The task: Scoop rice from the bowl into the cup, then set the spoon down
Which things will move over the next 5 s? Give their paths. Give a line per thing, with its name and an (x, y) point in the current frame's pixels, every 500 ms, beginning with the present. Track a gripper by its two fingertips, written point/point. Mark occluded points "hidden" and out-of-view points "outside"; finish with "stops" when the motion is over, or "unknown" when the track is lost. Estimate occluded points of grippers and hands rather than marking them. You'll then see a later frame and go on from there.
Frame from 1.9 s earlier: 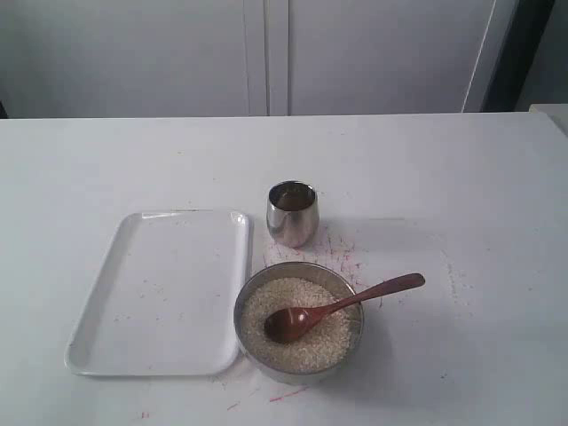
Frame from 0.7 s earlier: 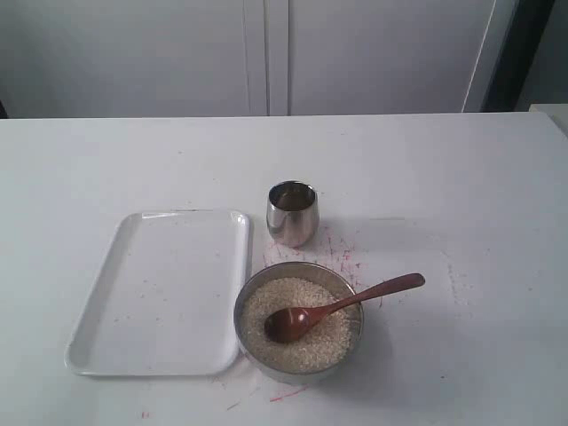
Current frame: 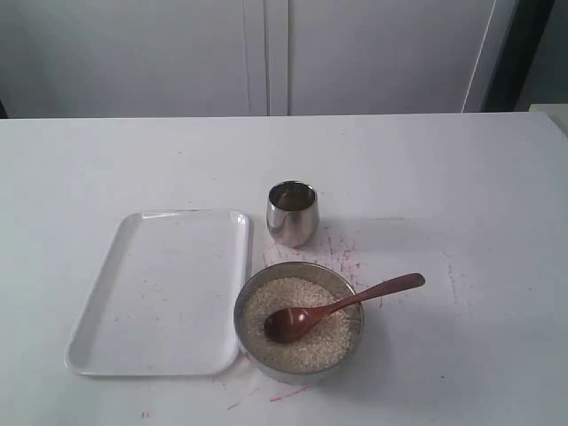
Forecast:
robot's right gripper: outside outside outside outside outside outside (418, 103)/(418, 103) (375, 215)/(375, 215) (401, 274)/(401, 273) (399, 308)/(395, 258) (409, 323)/(396, 274)

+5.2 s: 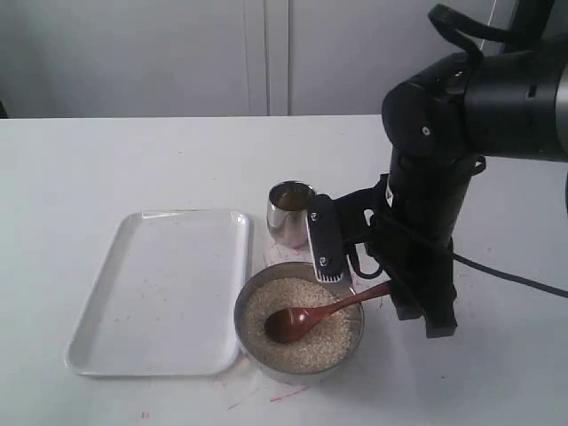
brown wooden spoon: (342, 306) (342, 306) (342, 306) (342, 306) (342, 306) (342, 306) (341, 302) (350, 291) (354, 273) (342, 270) hidden
robot's right gripper: (409, 318)/(394, 269) (404, 309)/(389, 260) (400, 319)/(385, 271) (397, 317)/(383, 276) (390, 313)/(380, 279) (386, 308)/(380, 285) (386, 305)/(381, 289) (397, 301)/(392, 285) (437, 281)/(434, 262) (390, 252)/(387, 233) (384, 270)/(381, 252)

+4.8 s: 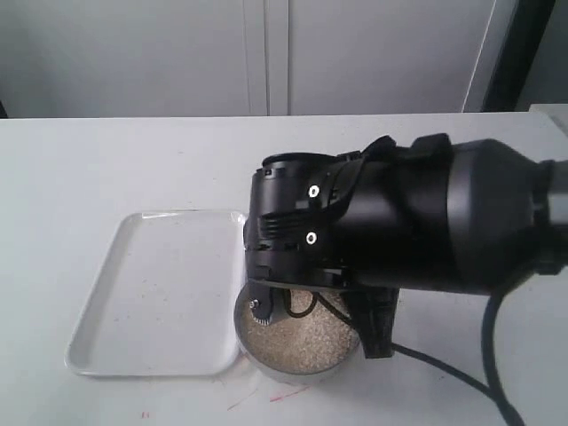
brown wooden spoon: hidden hidden (346, 334) (351, 336) (358, 340) (366, 344) (362, 340) (348, 320) (359, 281) (359, 210) (359, 182)
robot's right gripper: (385, 267)/(382, 249) (385, 281)/(383, 262) (409, 314)/(406, 295) (409, 339)/(407, 319) (408, 359)/(408, 339) (416, 371)/(419, 351) (406, 369)/(409, 349) (388, 351)/(392, 331) (395, 311)/(401, 294) (374, 232)/(382, 218) (381, 208)/(388, 196)

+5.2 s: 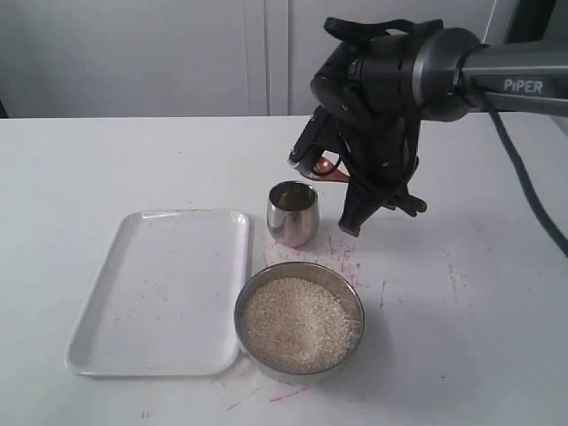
brown wooden spoon: (359, 183) (359, 176) (357, 168) (349, 160) (342, 153) (339, 147) (336, 141) (335, 147) (334, 160) (334, 152) (329, 150)
robot's right gripper: (388, 208)/(394, 196) (388, 196)/(392, 183) (388, 179)/(388, 166) (390, 160)/(387, 147) (385, 153)/(381, 139) (395, 137)/(390, 124) (388, 131)/(383, 117) (389, 129)/(384, 115) (388, 150)/(383, 137) (392, 137)/(386, 123) (388, 131)/(381, 118)

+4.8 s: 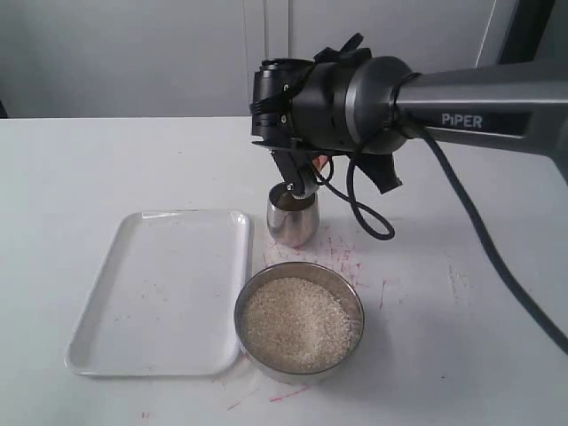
brown wooden spoon: (330, 149) (327, 151) (325, 154) (324, 155) (306, 146) (254, 123) (175, 87) (109, 77) (107, 131) (110, 176) (94, 214)
robot's right gripper: (385, 134)/(379, 121) (383, 134)/(376, 121) (382, 139)/(376, 125) (382, 141)/(376, 127) (368, 141)/(366, 127) (276, 152)/(286, 140) (167, 120)/(185, 120) (68, 113)/(91, 122) (84, 175)/(104, 183) (102, 227)/(120, 233) (79, 236)/(99, 233)

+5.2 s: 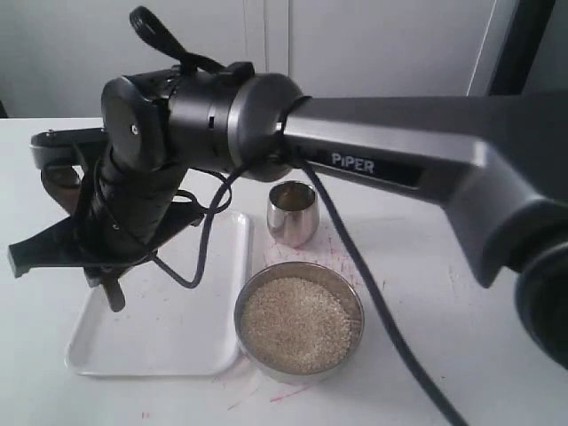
brown wooden spoon: (85, 238) (112, 261) (125, 277) (135, 281) (142, 282) (146, 287) (152, 294) (156, 299) stops
robot's right gripper: (88, 279)/(107, 273) (122, 299)/(139, 292) (131, 316)/(148, 309) (146, 313)/(162, 305) (155, 315)/(171, 308) (165, 329)/(180, 321) (167, 327)/(181, 319) (164, 330)/(186, 318) (133, 299)/(169, 284) (93, 99)/(94, 99) outside

